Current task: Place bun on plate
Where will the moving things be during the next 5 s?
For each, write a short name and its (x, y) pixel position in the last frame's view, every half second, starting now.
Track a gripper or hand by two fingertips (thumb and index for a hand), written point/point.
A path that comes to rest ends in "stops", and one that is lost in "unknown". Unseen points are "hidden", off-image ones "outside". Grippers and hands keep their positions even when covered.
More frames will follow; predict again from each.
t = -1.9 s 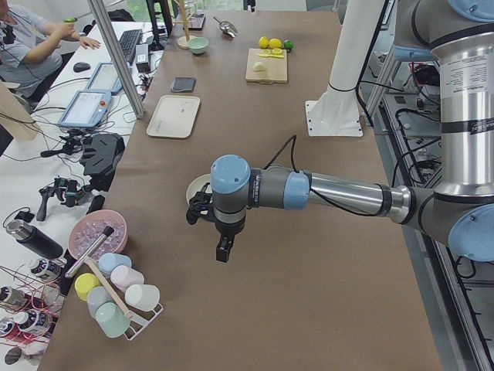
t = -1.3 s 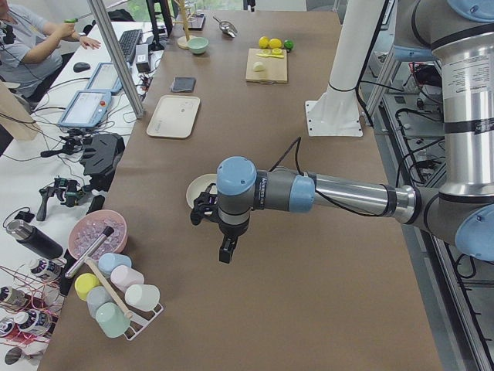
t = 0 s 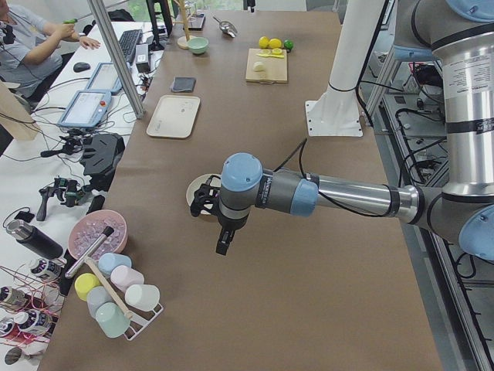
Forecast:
round cream plate: (208, 194) (208, 194) (208, 194) (208, 194) (208, 194) (208, 194) (208, 194) (209, 195) (209, 193) (209, 182) (213, 159)
robot's left gripper: (223, 250)/(233, 225) (223, 241)/(233, 215) (224, 240)/(234, 214) (224, 242)/(234, 216) (218, 231)/(229, 207) (205, 222)/(215, 202) (203, 225)/(210, 206) (209, 222)/(214, 205) (210, 220)/(213, 210) (209, 211)/(209, 209) (211, 174)/(211, 173)
robot's right gripper: (254, 13)/(250, 7) (254, 13)/(251, 7) (254, 13)/(251, 8) (255, 14)/(251, 8) (253, 14)/(250, 9) (253, 15)/(250, 10) (253, 17)/(250, 12) (253, 17)/(250, 12) (253, 18)/(250, 13) (250, 18)/(247, 13) (242, 24)/(241, 18)

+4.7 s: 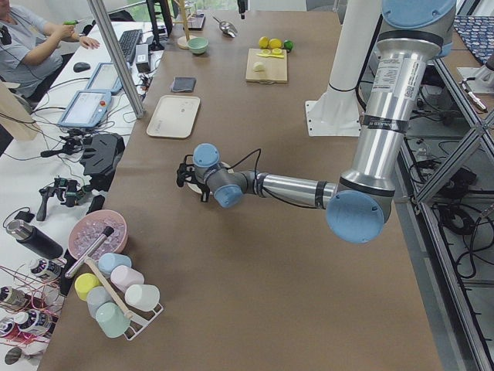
round cream plate: (209, 178) (217, 144) (226, 119) (239, 115) (251, 111) stops
small pale bun: (259, 66) (259, 66) (259, 66) (259, 66) (259, 66) (259, 66) (259, 66) (259, 66) (259, 66) (256, 71) (255, 88)
green-handled metal rod: (96, 14) (96, 14) (96, 15) (96, 15) (96, 15) (94, 12) (91, 10) (83, 8) (75, 7) (80, 12) (80, 12)
hand on the left: (71, 26)/(75, 29) (71, 26)/(74, 29) (70, 26)/(73, 29) (70, 26)/(73, 29) (70, 26)/(73, 29) (69, 24)/(73, 28) (67, 23)/(71, 27) (64, 21)/(69, 25) (61, 19)/(66, 23) (66, 24)/(70, 28) (66, 24)/(70, 28)
robot's left gripper: (207, 198)/(207, 197) (216, 154)/(216, 153) (231, 132)/(231, 131) (249, 125)/(249, 125) (254, 124)/(254, 123) (254, 124)/(254, 123) (254, 124)/(254, 124) (254, 125)/(254, 124) (253, 127)/(253, 116) (246, 137)/(246, 121) (243, 163)/(245, 146)
robot's right gripper: (245, 19)/(243, 14) (243, 29)/(242, 23) (247, 44)/(246, 37) (253, 56)/(251, 48) (257, 65)/(254, 57) (258, 69)/(255, 61) (260, 70)/(257, 63) (260, 70)/(258, 65) (260, 69)/(258, 66) (253, 69)/(252, 66) (246, 87)/(245, 84)

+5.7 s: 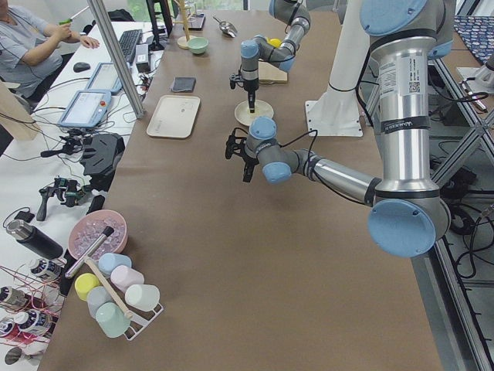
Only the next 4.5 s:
green-handled metal rod: (80, 12) (71, 13) (62, 14) (54, 18) (47, 22) (39, 22) (36, 22) (36, 23) (37, 23) (41, 23)
hand on the left: (66, 25)/(70, 29) (61, 28)/(65, 33) (56, 32)/(61, 38) (49, 39)/(54, 44) (42, 45)/(48, 50) (37, 46)/(44, 50) stops
robot's left gripper: (245, 179)/(249, 161) (245, 179)/(248, 160) (239, 190)/(244, 170) (229, 223)/(237, 201) (233, 251)/(240, 226) (234, 259)/(239, 233) (232, 253)/(238, 227) (233, 251)/(239, 225) (235, 255)/(240, 228) (236, 256)/(241, 230)
robot's right gripper: (252, 113)/(252, 109) (253, 116)/(254, 109) (248, 97)/(249, 88) (237, 56)/(236, 49) (237, 27)/(233, 21) (243, 14)/(239, 8) stops

